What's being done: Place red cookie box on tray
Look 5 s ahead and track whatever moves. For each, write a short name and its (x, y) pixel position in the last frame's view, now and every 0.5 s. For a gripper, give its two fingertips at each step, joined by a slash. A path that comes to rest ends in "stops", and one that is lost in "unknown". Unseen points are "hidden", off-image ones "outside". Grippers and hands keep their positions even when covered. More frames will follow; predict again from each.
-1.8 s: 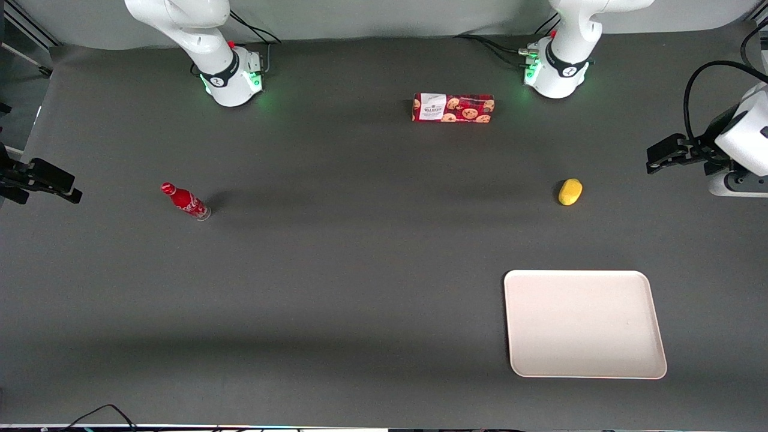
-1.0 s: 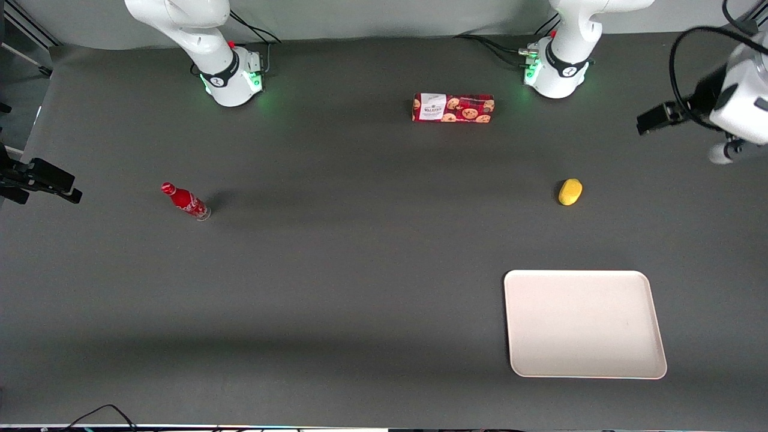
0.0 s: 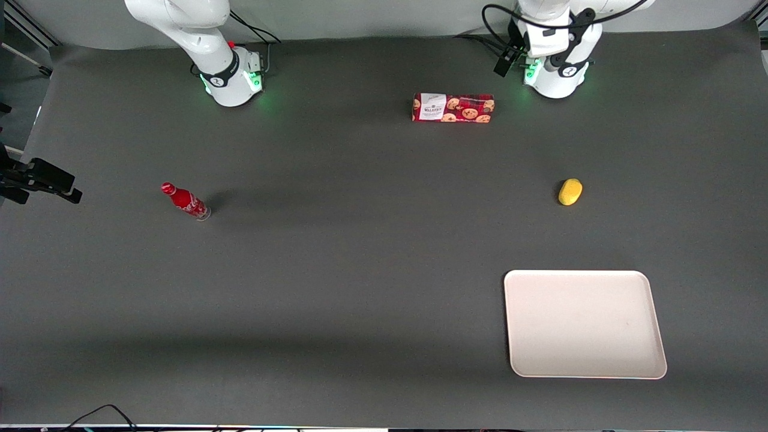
right gripper: (502, 76)/(496, 70) (476, 79)/(471, 72) (451, 82)/(446, 75) (442, 89)/(438, 81) (436, 96)/(434, 86) (431, 103)/(430, 92) (430, 107)/(429, 95) (429, 111)/(429, 98) stops

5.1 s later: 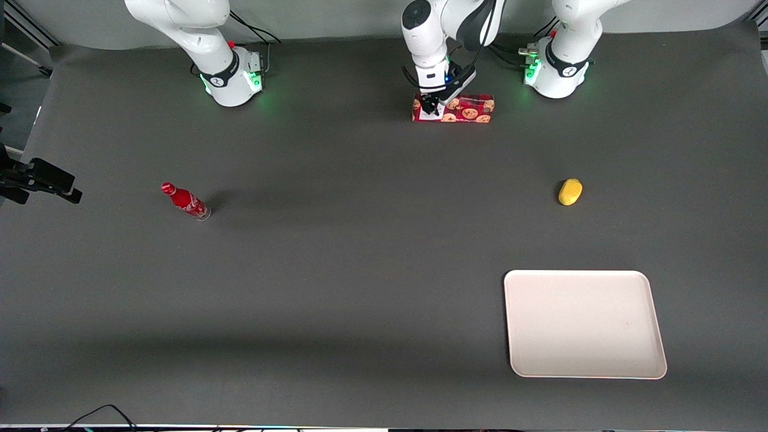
red cookie box: (452, 108) (452, 110) (451, 112) (451, 114) (513, 122) (586, 161) (641, 222) (661, 257) (653, 278) (653, 298) (659, 316)
right gripper: (430, 114)/(430, 102) (430, 110)/(433, 99) (431, 109)/(436, 98) (433, 109)/(440, 97) (497, 119)/(508, 108) (574, 157)/(585, 148) (635, 221)/(643, 210) (654, 252)/(665, 244) (645, 271)/(658, 265) (645, 289)/(658, 284) (651, 306)/(664, 301)

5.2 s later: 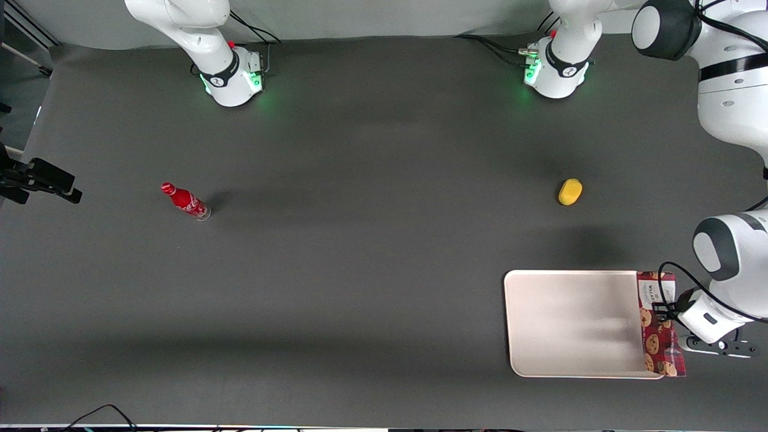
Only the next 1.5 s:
right gripper: (653, 313)/(666, 308) (667, 281)/(677, 273) (682, 249)/(687, 237) (690, 230)/(694, 217)

